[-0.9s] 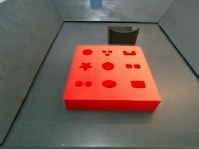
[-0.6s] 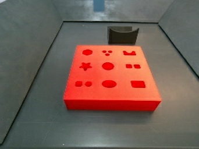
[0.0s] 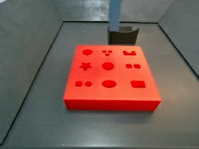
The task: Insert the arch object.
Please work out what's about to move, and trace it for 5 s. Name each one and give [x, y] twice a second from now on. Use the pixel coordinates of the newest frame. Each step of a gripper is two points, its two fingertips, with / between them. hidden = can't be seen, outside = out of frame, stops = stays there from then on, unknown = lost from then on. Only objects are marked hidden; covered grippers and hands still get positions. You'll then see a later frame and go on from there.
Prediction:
blue arch peg: [115, 11] [127, 20] [137, 28] [141, 30] [138, 30] [136, 30] [137, 29] [142, 30] [140, 32] [137, 36] [133, 38]
gripper: [124, 1]/[108, 2] [136, 15]/[121, 16] [147, 24]/[133, 24] [151, 25]/[138, 24] [145, 28]/[134, 26] [142, 29]/[134, 25] [141, 28]/[136, 23] [145, 31]/[142, 26] [141, 33]/[139, 28] [139, 37]/[137, 31] [135, 39]/[134, 33]

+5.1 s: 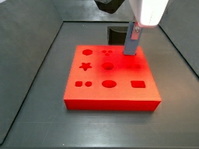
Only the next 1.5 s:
blue arch peg: [133, 39] [133, 39] [132, 44] [130, 49]
gripper: [135, 39]/[133, 34] [134, 40]/[133, 35] [134, 44]/[133, 39] [131, 52]/[129, 46]

